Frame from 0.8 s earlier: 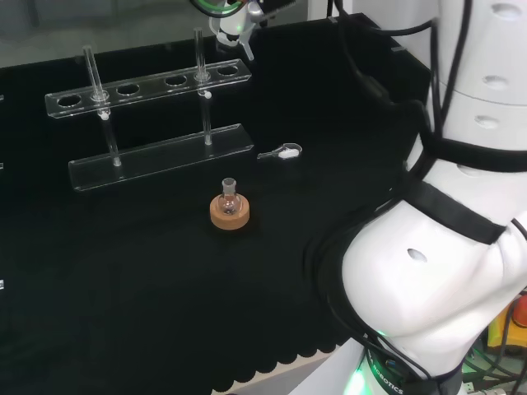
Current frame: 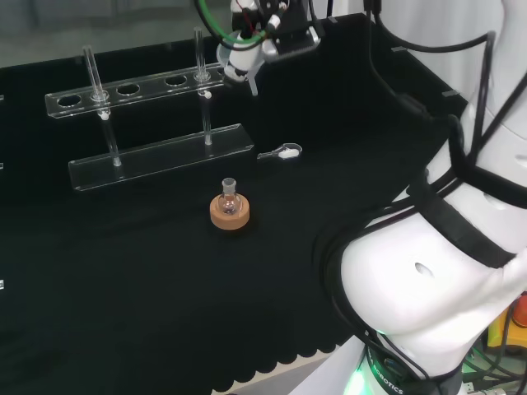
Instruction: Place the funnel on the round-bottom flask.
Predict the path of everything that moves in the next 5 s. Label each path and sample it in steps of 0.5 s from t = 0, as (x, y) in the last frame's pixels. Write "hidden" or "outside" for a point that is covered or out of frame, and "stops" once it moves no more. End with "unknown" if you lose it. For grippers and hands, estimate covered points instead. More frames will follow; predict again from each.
translucent plastic funnel: (242, 65) (237, 90) (232, 114) (229, 136) (231, 140) (226, 145) (225, 148) (226, 151) (224, 153) (224, 156) (224, 159)
robot's hand: (243, 67) (228, 105) (223, 129) (228, 139) (229, 144) (225, 148) (223, 152) (223, 155) (223, 156) (222, 159) (223, 165)

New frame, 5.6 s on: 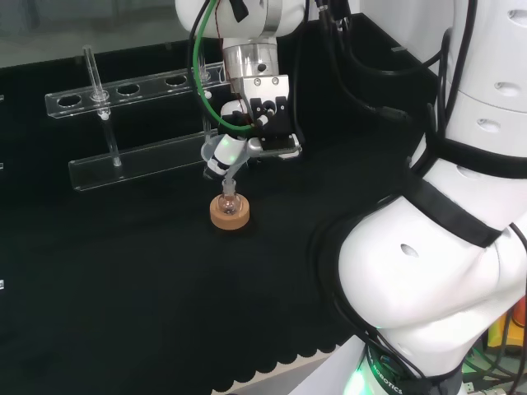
robot's hand: (223, 167) (215, 165) (215, 163) (221, 163) (220, 162) (221, 157) (221, 157) (222, 157) (212, 157) (209, 153) (212, 132)

